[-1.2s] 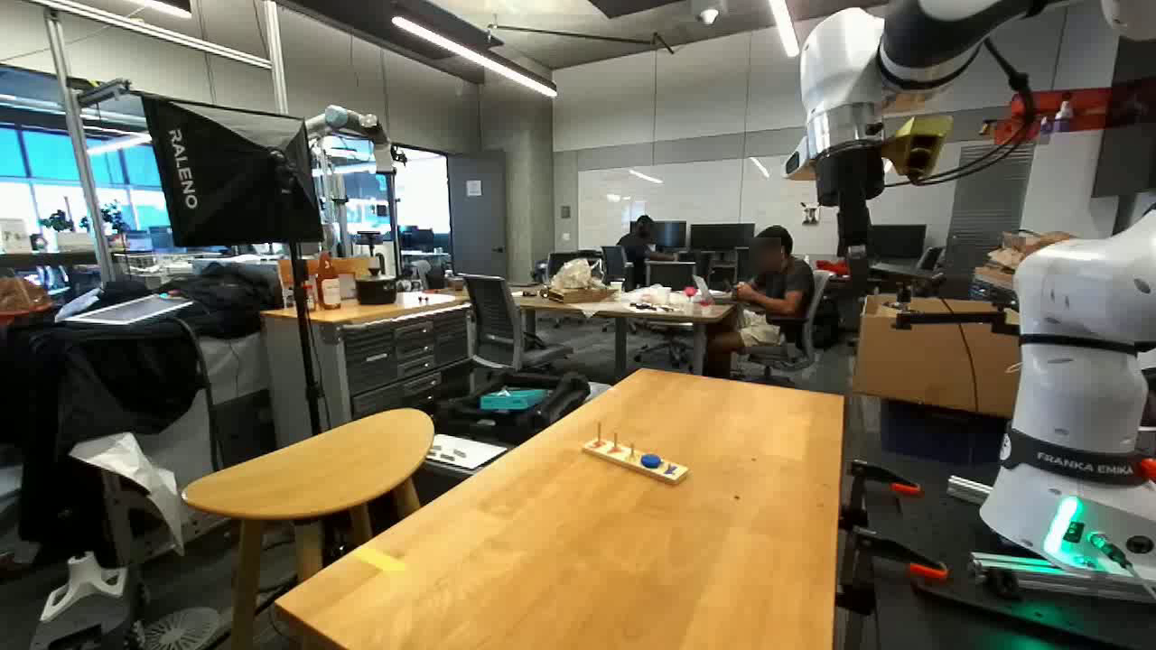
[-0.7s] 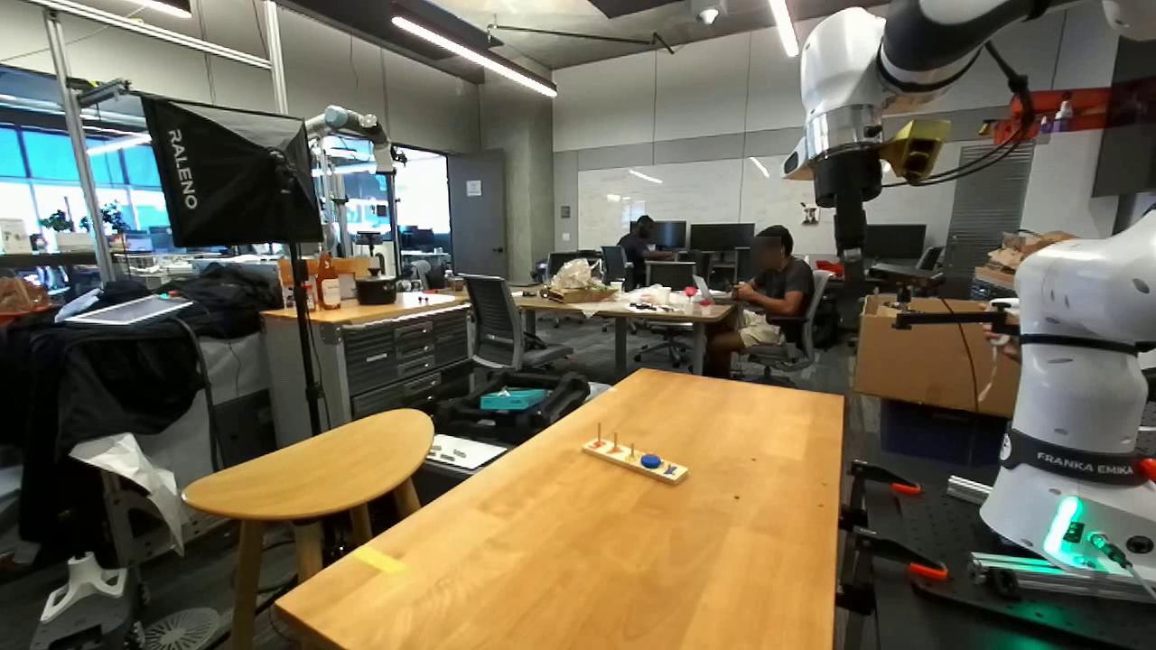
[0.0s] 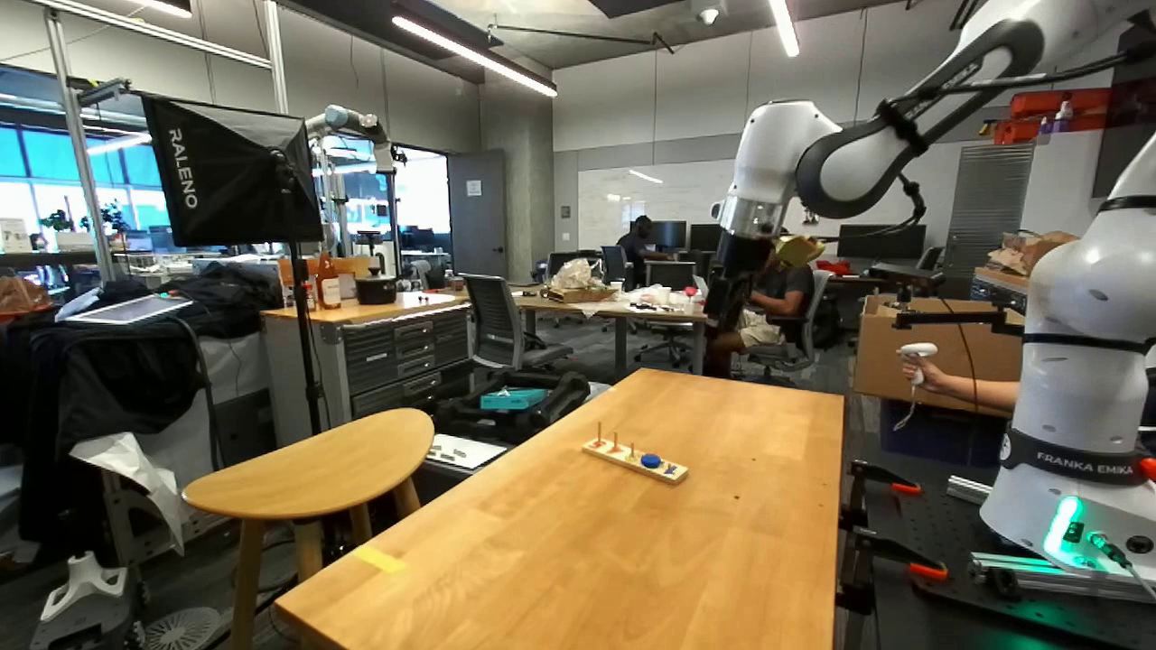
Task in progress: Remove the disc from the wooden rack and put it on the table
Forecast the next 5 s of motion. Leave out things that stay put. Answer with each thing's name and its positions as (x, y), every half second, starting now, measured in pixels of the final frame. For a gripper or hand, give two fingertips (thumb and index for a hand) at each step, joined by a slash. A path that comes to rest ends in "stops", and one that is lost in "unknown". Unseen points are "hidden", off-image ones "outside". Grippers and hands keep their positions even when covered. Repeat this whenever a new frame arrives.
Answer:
human hand: (914, 358)/(901, 368) (954, 281)/(938, 295) (912, 304)/(898, 314) (875, 306)/(861, 317) (867, 319)/(853, 328) (871, 322)/(856, 333) (878, 315)/(864, 327) (881, 314)/(867, 326) (883, 316)/(868, 330) stops
gripper: (729, 324)/(712, 337) (724, 346)/(705, 363) (730, 377)/(711, 396) (701, 406)/(677, 424) (668, 426)/(640, 444) (661, 444)/(632, 463) (663, 450)/(632, 468) stops

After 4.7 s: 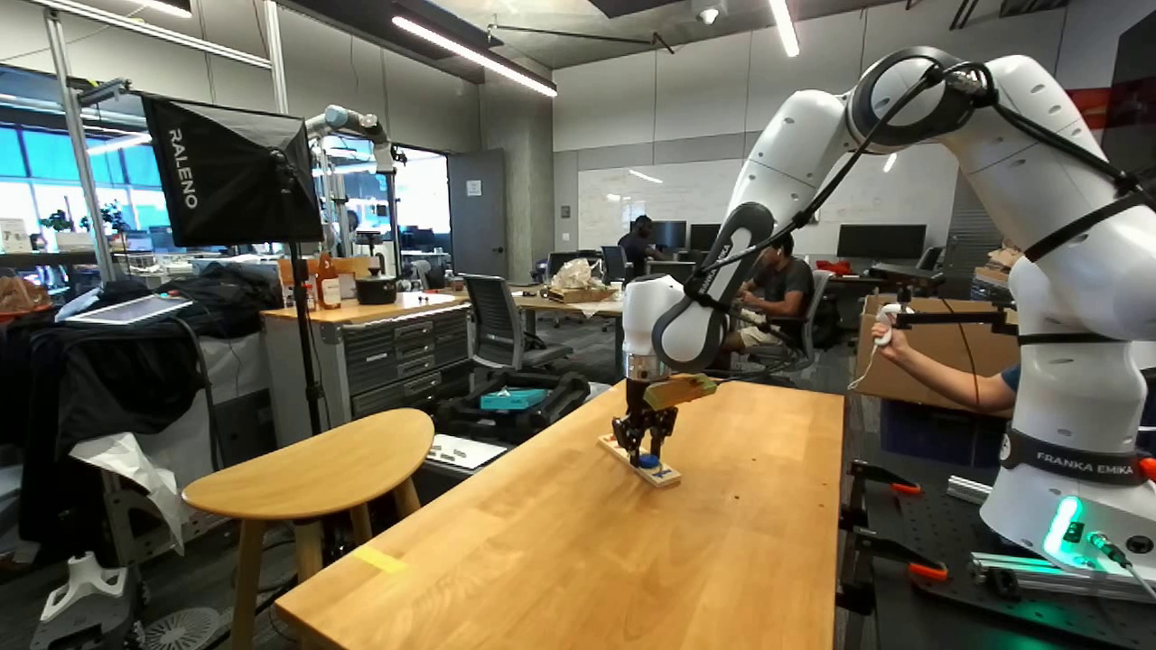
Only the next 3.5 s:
blue disc: (648, 460) (648, 460) (648, 460) (645, 459) (646, 442) (653, 428) (685, 430) (706, 432)
human hand: (887, 316)/(872, 330) (894, 314)/(878, 327) (892, 314)/(876, 327) (897, 313)/(881, 328) (922, 309)/(905, 323) (941, 305)/(925, 320) stops
gripper: (654, 458)/(636, 465) (664, 453)/(632, 466) (661, 456)/(631, 468) (653, 460)/(638, 466) (653, 455)/(638, 461) (659, 420)/(644, 425) (699, 407)/(685, 412) (707, 400)/(678, 411)

